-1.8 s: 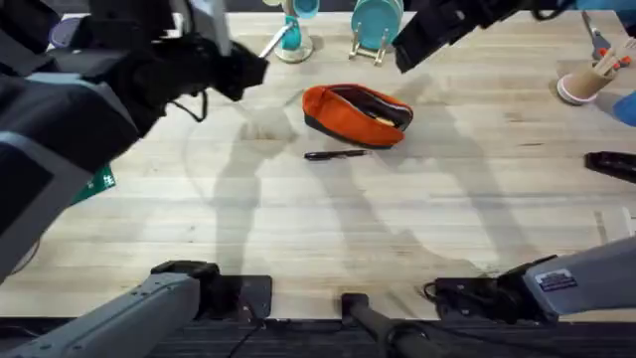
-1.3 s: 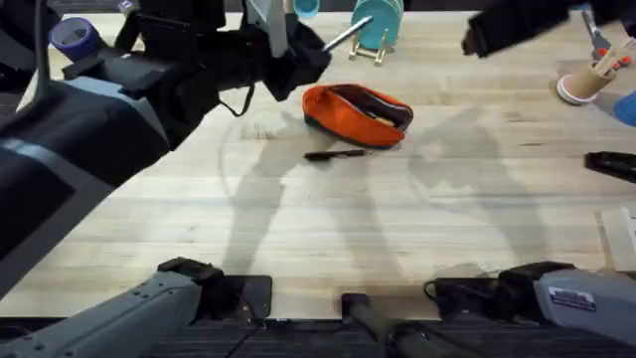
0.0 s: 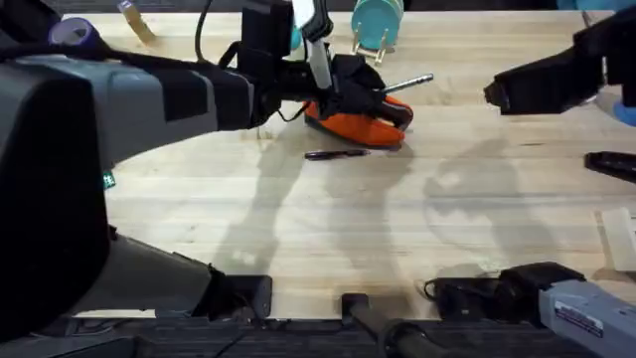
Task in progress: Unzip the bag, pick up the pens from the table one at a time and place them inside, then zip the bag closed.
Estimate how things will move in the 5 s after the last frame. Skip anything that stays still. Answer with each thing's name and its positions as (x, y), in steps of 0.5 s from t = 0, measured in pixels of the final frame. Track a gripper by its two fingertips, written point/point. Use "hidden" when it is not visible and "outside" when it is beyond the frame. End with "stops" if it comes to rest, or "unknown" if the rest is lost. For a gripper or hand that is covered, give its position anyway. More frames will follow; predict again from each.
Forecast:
silver pen: (395, 87) (377, 97) (368, 102) (365, 107) (364, 111) stops
robot's left gripper: (385, 89)/(385, 89) (368, 104)/(368, 104) (360, 102)/(360, 102) (356, 97)/(360, 107) (349, 82)/(363, 121) (341, 56)/(361, 101) (312, 66)/(337, 111) (302, 74)/(329, 119) (317, 96)/(338, 145) (324, 117)/(341, 162) (328, 135)/(342, 174)

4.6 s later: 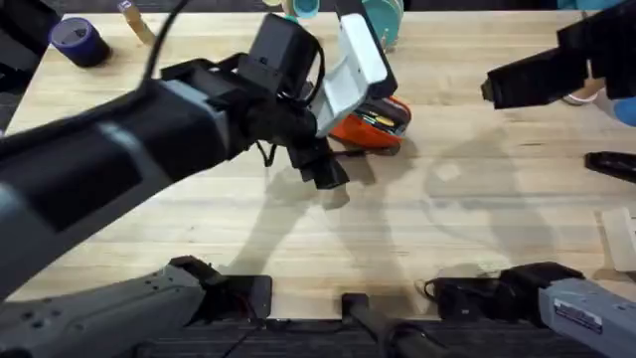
black pen: (337, 154) (337, 154) (337, 154) (339, 161) (340, 163) (349, 137) (354, 126) (358, 119) (362, 112) (360, 108) (362, 113)
robot's left gripper: (326, 121)/(342, 165) (328, 137)/(342, 175) (334, 148)/(344, 174) (341, 161)/(342, 163) (342, 161)/(342, 161) (345, 141)/(345, 141) (381, 68)/(382, 68) (389, 97)/(389, 97) (377, 109)/(377, 109) (364, 105)/(364, 106) (357, 75)/(365, 121)

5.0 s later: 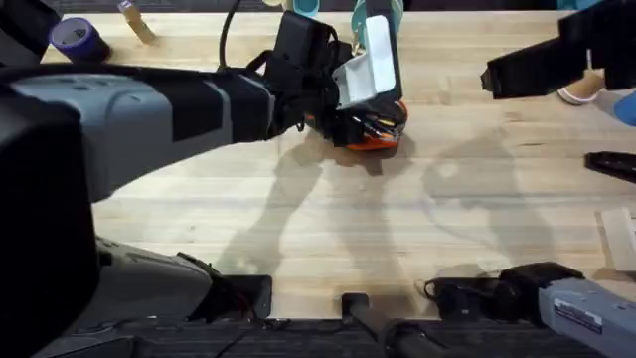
robot's left gripper: (357, 75)/(365, 121) (358, 57)/(369, 106) (331, 32)/(358, 81) (282, 31)/(316, 76) (248, 26)/(286, 65) (249, 34)/(284, 76) (223, 54)/(256, 96) (226, 70)/(252, 108) (231, 83)/(253, 118) stops
robot's right gripper: (488, 74)/(553, 48) (488, 74)/(553, 48) (488, 74)/(552, 48) (488, 73)/(553, 47) (487, 64)/(553, 37) (463, 39)/(521, 33) (411, 13)/(474, 15) (355, 9)/(422, 21) (307, 44)/(370, 66) (295, 64)/(348, 97) (289, 79)/(338, 114)

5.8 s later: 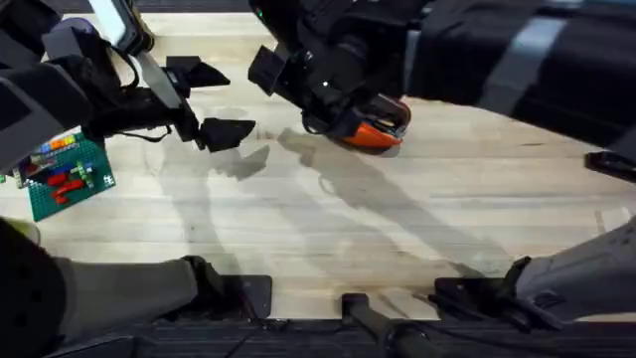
robot's left gripper: (231, 83)/(253, 118) (231, 83)/(253, 118) (231, 83)/(253, 118) (231, 83)/(253, 118) (231, 83)/(253, 118) (231, 83)/(253, 118) (231, 83)/(253, 118) (231, 83)/(253, 118) (231, 83)/(253, 118) (232, 79)/(254, 115) (255, 78)/(272, 115)
robot's right gripper: (275, 91)/(319, 121) (268, 90)/(311, 116) (275, 88)/(317, 111) (276, 86)/(316, 108) (288, 91)/(313, 105) (300, 95)/(305, 98) (303, 96)/(303, 96) (302, 91)/(302, 91) (302, 76)/(302, 76) stops

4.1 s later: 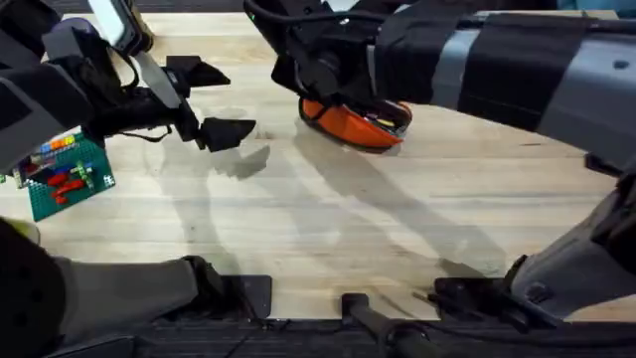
robot's left gripper: (231, 82)/(254, 118) (232, 78)/(254, 114) (262, 78)/(278, 115) (301, 76)/(313, 111) (315, 84)/(327, 116) (318, 97)/(319, 98) stops
robot's right gripper: (302, 76)/(302, 76) (302, 76)/(302, 76) (302, 76)/(302, 76) (302, 76)/(302, 76) (302, 76)/(302, 76) (302, 77)/(302, 77) (303, 78)/(303, 78) (316, 84)/(317, 84) (332, 83)/(332, 83) (358, 82)/(359, 82) (381, 84)/(381, 84)

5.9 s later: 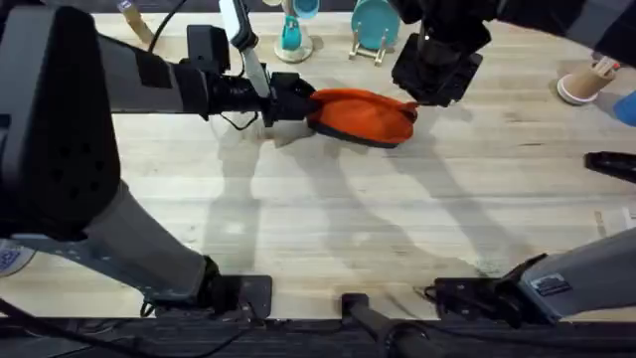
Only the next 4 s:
robot's left gripper: (321, 98)/(321, 98) (317, 98)/(317, 98) (314, 97)/(314, 97) (312, 96)/(312, 96) (312, 96)/(312, 96) (312, 96)/(312, 96) (304, 79)/(318, 110) (294, 79)/(313, 109) (267, 91)/(295, 123)
robot's right gripper: (425, 97)/(426, 97) (446, 106)/(446, 106) (432, 129)/(432, 129) (433, 149)/(433, 149) (446, 121)/(446, 121) (420, 96)/(465, 126) (410, 101)/(458, 126) (409, 102)/(458, 124) (401, 108)/(455, 116)

